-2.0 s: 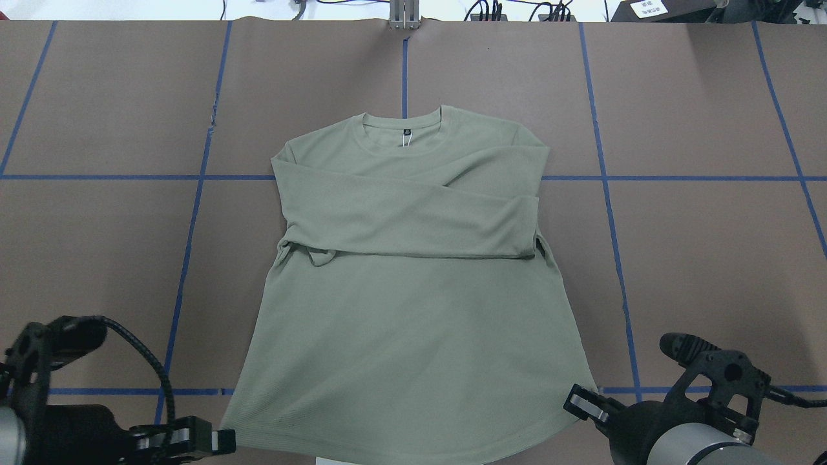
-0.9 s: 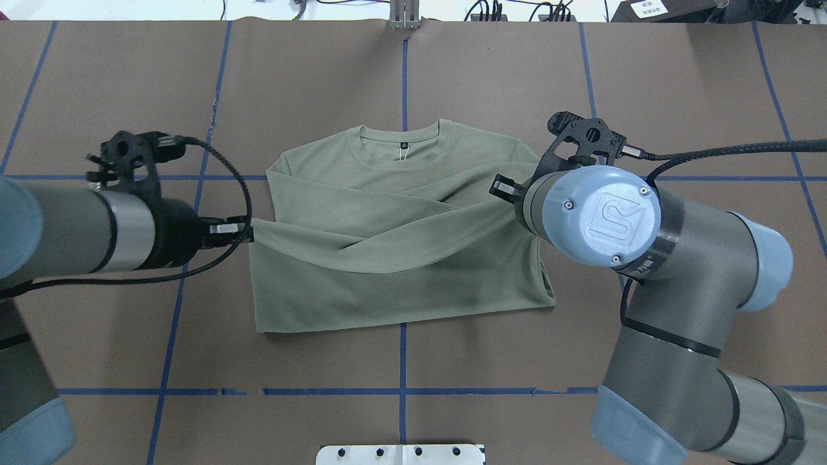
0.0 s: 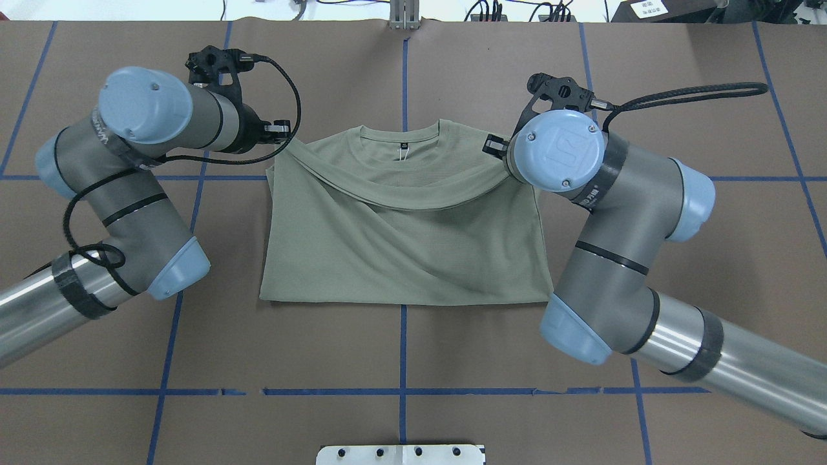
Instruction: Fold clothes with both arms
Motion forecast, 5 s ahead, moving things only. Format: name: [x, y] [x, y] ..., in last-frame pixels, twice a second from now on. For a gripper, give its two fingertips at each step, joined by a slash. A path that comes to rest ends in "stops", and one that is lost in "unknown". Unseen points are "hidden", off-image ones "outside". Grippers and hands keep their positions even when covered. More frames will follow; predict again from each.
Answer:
robot's left gripper: [275, 138]/[276, 138] [271, 147]/[272, 147] [272, 147]/[273, 147] [268, 147]/[275, 147] [244, 148]/[284, 152] [221, 219]/[263, 223] [242, 276]/[279, 278] [252, 289]/[284, 291] [267, 295]/[278, 296] [267, 297]/[273, 297] [263, 292]/[264, 292]
robot's right gripper: [517, 160]/[519, 161] [520, 146]/[522, 147] [531, 135]/[533, 136] [532, 148]/[536, 149] [511, 150]/[549, 158] [507, 151]/[554, 161] stops

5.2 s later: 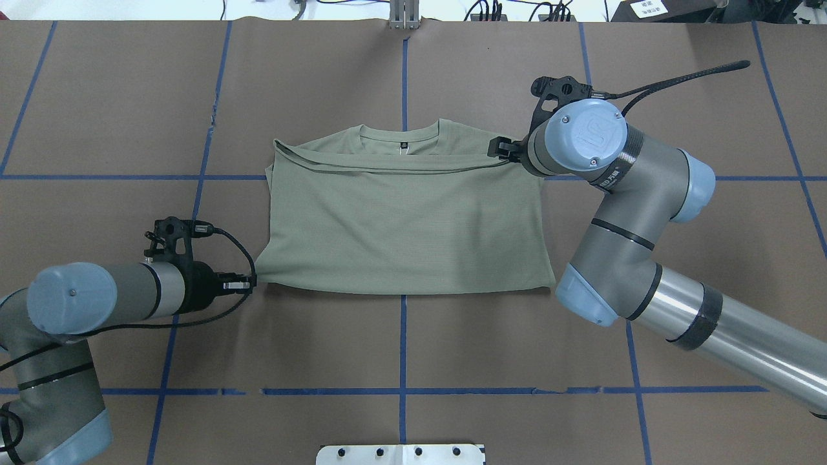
olive green long-sleeve shirt: [404, 216] [378, 201] [347, 177] [336, 169] [336, 169] [336, 169] [336, 169] [336, 169] [338, 172] [366, 192] [395, 214]
robot's left gripper: [255, 280]/[256, 281] [202, 196]/[203, 197] [211, 97]/[212, 98] [198, 73]/[215, 80] [179, 79]/[218, 94] stops
robot's right gripper: [503, 155]/[550, 164] [501, 156]/[548, 165] [493, 157]/[540, 166] [452, 151]/[499, 160] [393, 131]/[436, 142] [411, 140]/[445, 145] [420, 149]/[452, 154] [428, 150]/[441, 152] [435, 157]/[436, 157] [469, 211]/[470, 211] [500, 242]/[504, 243]

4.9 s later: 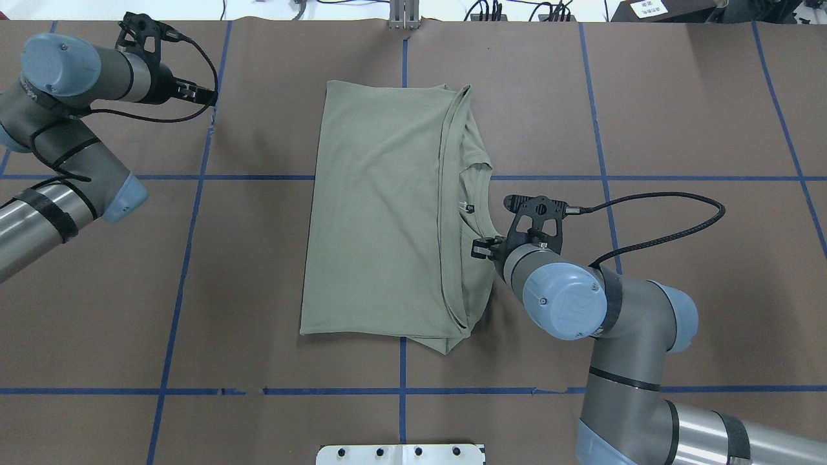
robot's left gripper: [176, 84]/[216, 98] [178, 83]/[217, 97] [178, 84]/[218, 98] [178, 85]/[218, 99] [177, 88]/[217, 102] [177, 89]/[216, 103] [177, 89]/[216, 103] [179, 89]/[217, 104] [181, 90]/[220, 104] [195, 100]/[234, 107] [218, 180]/[258, 176]
robot's right gripper: [496, 241]/[498, 241] [484, 228]/[508, 228] [434, 243]/[485, 237] [426, 298]/[474, 283] [438, 310]/[466, 299] [449, 308]/[463, 303] [460, 304]/[461, 304] [500, 315]/[502, 315] [471, 308]/[504, 305] [439, 271]/[491, 272] [461, 260]/[508, 277]

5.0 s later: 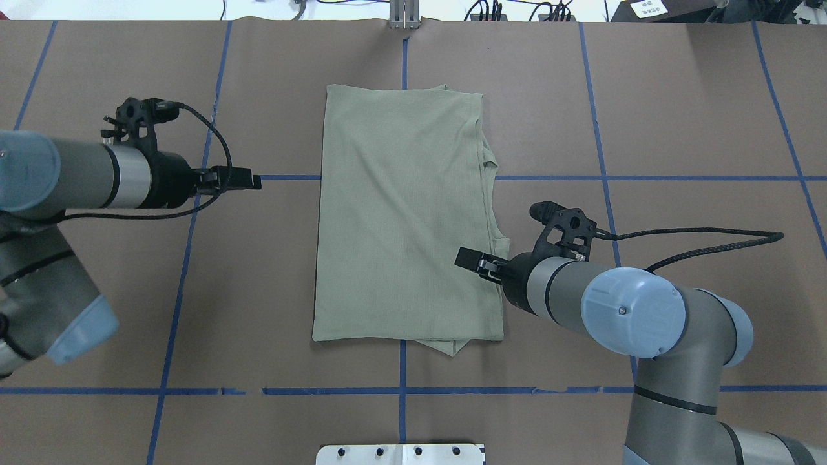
robot's left gripper: [220, 188]/[260, 183] [273, 293]/[311, 272] [312, 317]/[347, 296] [311, 320]/[346, 299] [313, 332]/[349, 312] [312, 335]/[349, 316] [313, 338]/[349, 319] [317, 338]/[352, 320] [332, 330]/[343, 325] [337, 327]/[340, 326] [338, 327]/[340, 326]
robot's right gripper: [463, 259]/[508, 277] [470, 251]/[511, 276] [468, 250]/[510, 276] [468, 251]/[510, 276] [468, 251]/[509, 276] [466, 251]/[507, 276] [465, 251]/[507, 276] [465, 252]/[507, 277] [462, 257]/[504, 282] [454, 279]/[489, 303] [447, 299]/[480, 323]

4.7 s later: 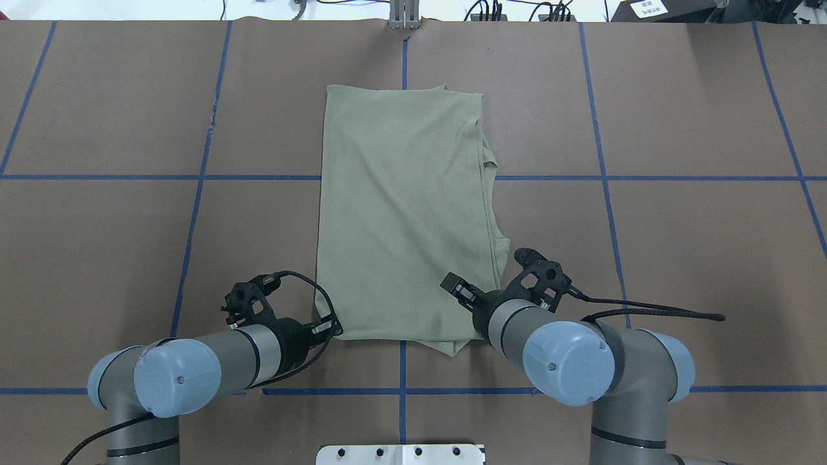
olive green long-sleeve shirt: [407, 217] [407, 217] [407, 217] [407, 217] [407, 217] [407, 217] [407, 217] [406, 221] [405, 232] [403, 243] [400, 249]
robot's left gripper: [338, 327]/[340, 326] [337, 327]/[339, 326] [336, 327]/[338, 326] [336, 327]/[338, 326] [338, 327]/[340, 326] [339, 327]/[340, 326] [338, 327]/[340, 326] [338, 327]/[340, 326] [339, 327]/[340, 326] [342, 331]/[344, 330] [323, 355]/[326, 354]
robot's right gripper: [449, 289]/[481, 313] [446, 307]/[479, 331] [444, 313]/[477, 337] [441, 305]/[467, 325] [443, 305]/[468, 325] [445, 307]/[475, 329] [446, 308]/[473, 328] [449, 311]/[465, 323] [456, 316]/[457, 317] [461, 314]/[462, 315] [470, 326]/[472, 327]

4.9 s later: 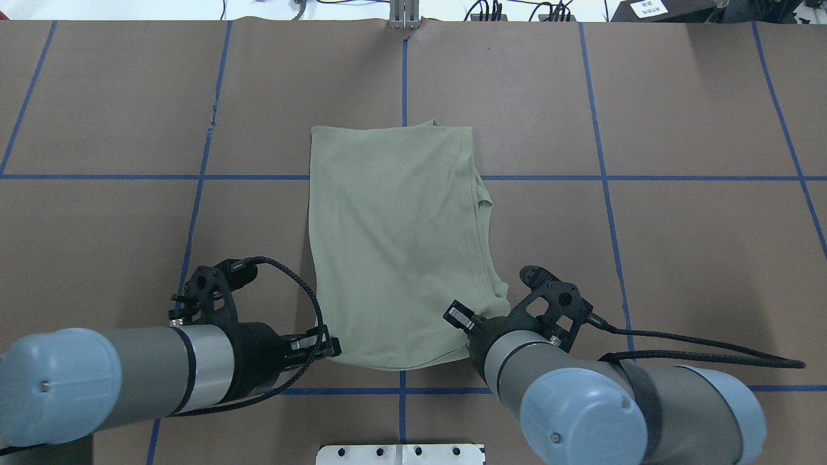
olive green long-sleeve shirt: [402, 248] [392, 252] [389, 247] [387, 236] [385, 230] [384, 227] stops
robot's left gripper: [328, 352]/[331, 351] [323, 311]/[326, 310] [314, 220]/[316, 219] [306, 183]/[309, 182] [317, 167]/[319, 166] [318, 156]/[320, 156] [305, 156]/[329, 155] [269, 137]/[314, 142] [263, 134]/[309, 140] stops
robot's right gripper: [471, 324]/[472, 325] [458, 297]/[460, 299] [429, 224]/[430, 225] [439, 203]/[441, 204] [433, 188]/[434, 189] [436, 181]/[438, 182] [423, 172]/[441, 181] [394, 177]/[439, 194] [406, 203]/[452, 209] [419, 196]/[464, 198] [463, 150]/[507, 150]

